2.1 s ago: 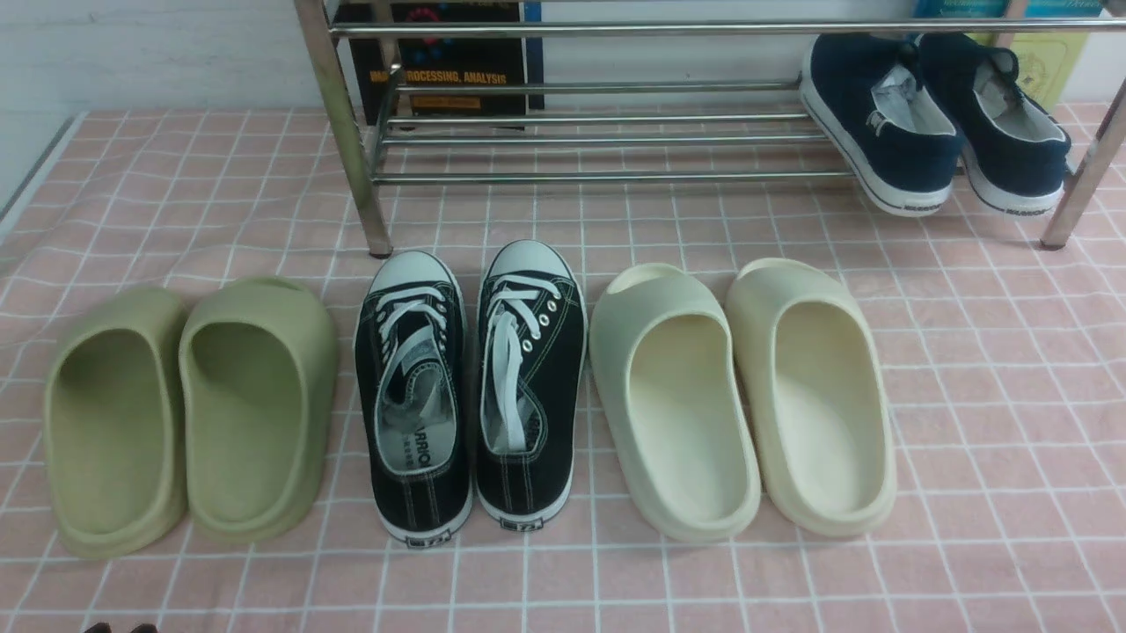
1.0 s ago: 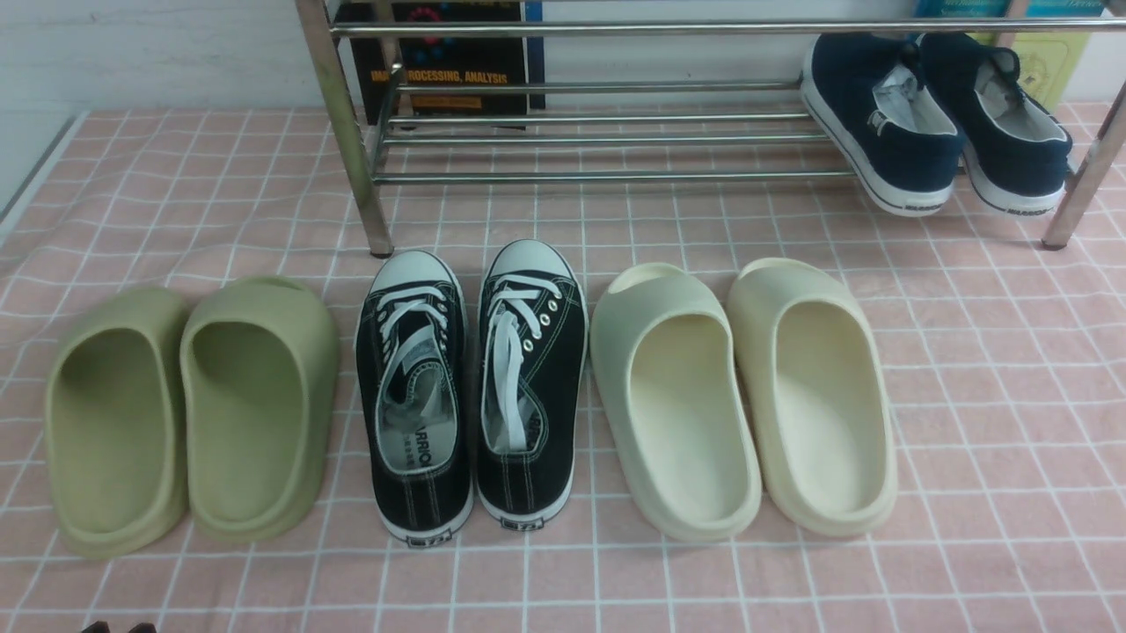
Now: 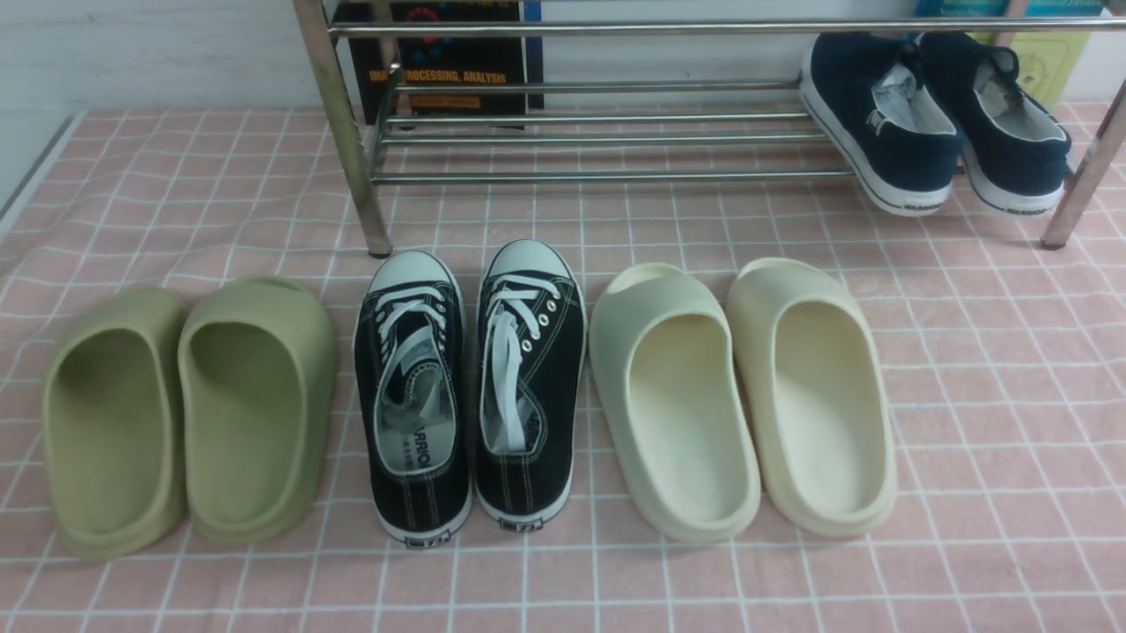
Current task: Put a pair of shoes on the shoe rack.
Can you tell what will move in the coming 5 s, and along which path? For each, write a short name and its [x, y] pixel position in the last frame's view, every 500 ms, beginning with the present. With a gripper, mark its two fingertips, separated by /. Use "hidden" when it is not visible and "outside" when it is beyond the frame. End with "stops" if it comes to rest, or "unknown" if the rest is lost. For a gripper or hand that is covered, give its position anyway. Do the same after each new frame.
black canvas sneaker: [415, 396] [415, 396] [415, 396] [412, 382] [422, 293] [504, 151] [508, 125] [511, 133] [505, 130] [499, 128] [491, 127]
robot's left gripper: outside [146, 257]/[146, 257] [353, 378]/[382, 382] [379, 416]/[428, 422] [406, 218]/[409, 218] [511, 122]/[513, 122] [514, 98]/[527, 96] [495, 107]/[540, 107] [584, 212]/[585, 212] [524, 199]/[526, 200] [538, 65]/[542, 65]

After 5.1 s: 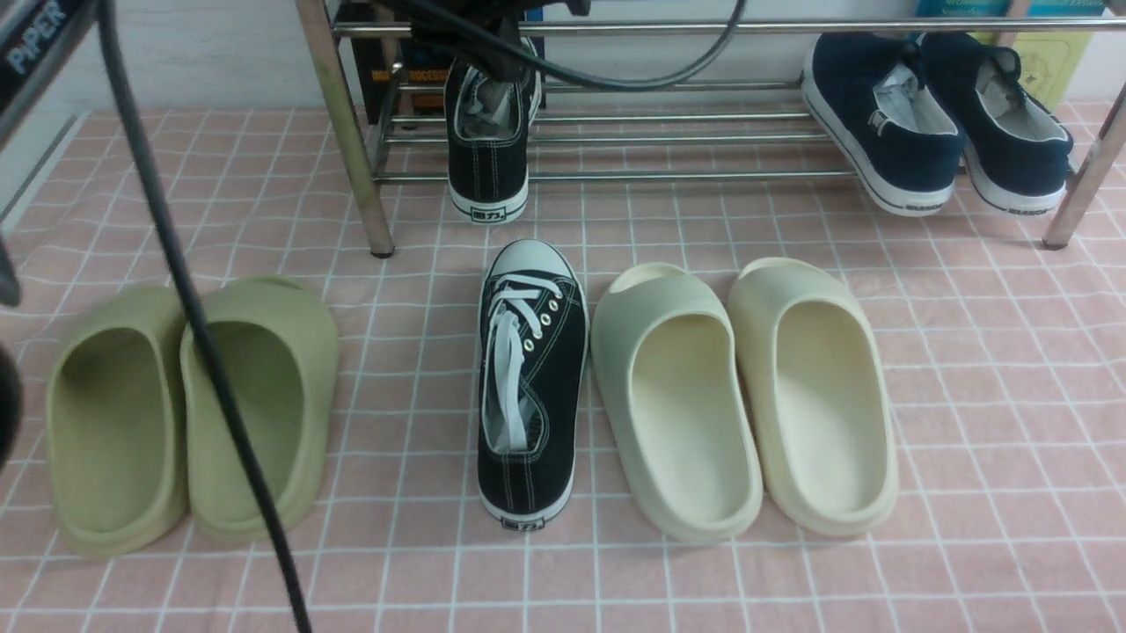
black canvas sneaker: [530, 385] [530, 385] [529, 386] [547, 331] [570, 215] [575, 147] [603, 119] [604, 123] [585, 128] [579, 140] [577, 148]
robot's left gripper: [540, 69]/[546, 69] [550, 322]/[571, 327] [508, 382]/[571, 403] [532, 318]/[538, 319] [602, 159]/[605, 159] [588, 80]/[591, 80] [602, 32]/[605, 31] [633, 60]/[636, 59] [596, 94]/[600, 93] [589, 148]/[633, 145] [582, 130]/[625, 131]

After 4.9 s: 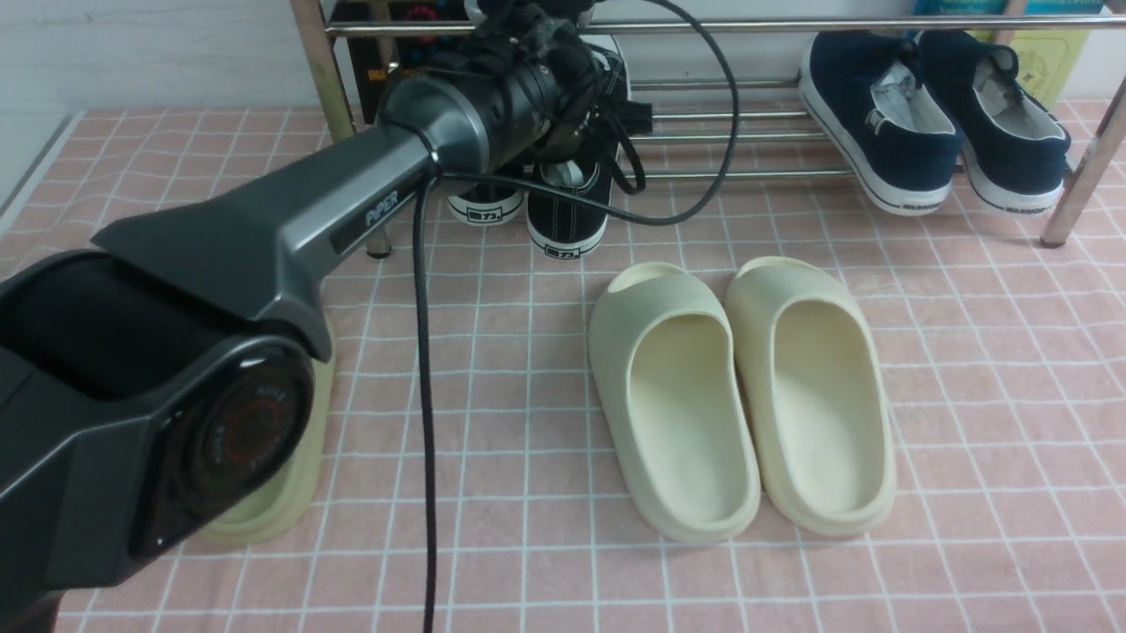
black canvas sneaker: [577, 148] [577, 148] [578, 146] [582, 134] [587, 117] stops
robot's left gripper: [581, 141]/[621, 140] [570, 121]/[622, 129] [565, 269]/[565, 269] [595, 226]/[595, 226] [612, 202]/[613, 202] [548, 222]/[550, 222] [548, 66]/[551, 67] outside [97, 382]/[101, 382] [171, 555]/[175, 557] [180, 583]/[186, 586]

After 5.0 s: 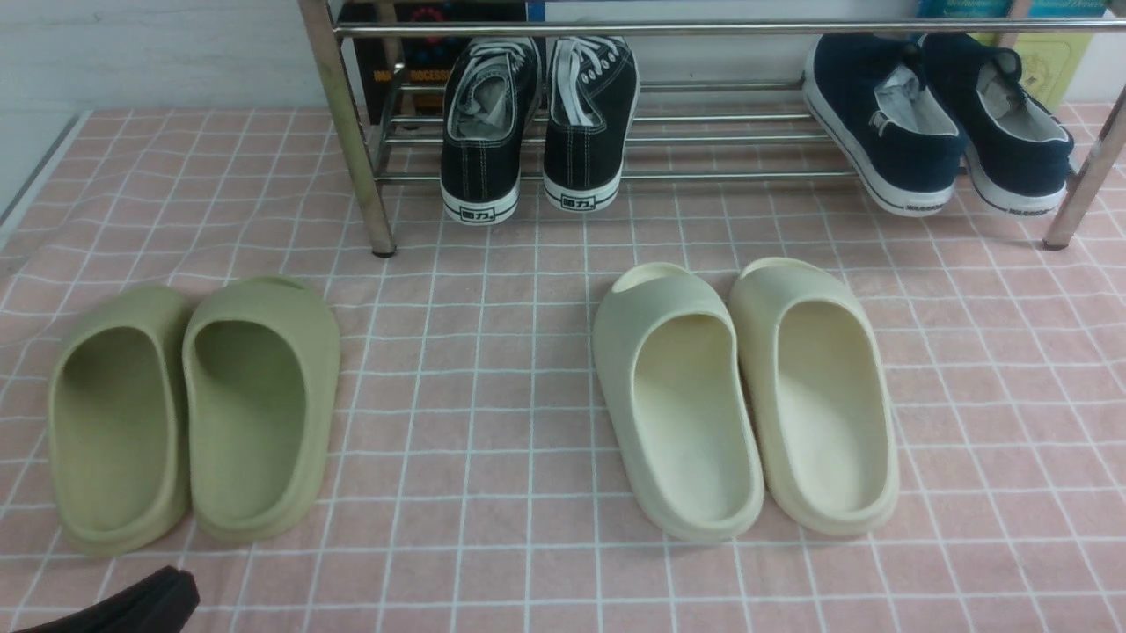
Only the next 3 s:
robot's left gripper: [178, 585]/[185, 589] [91, 575]/[99, 576] outside stops

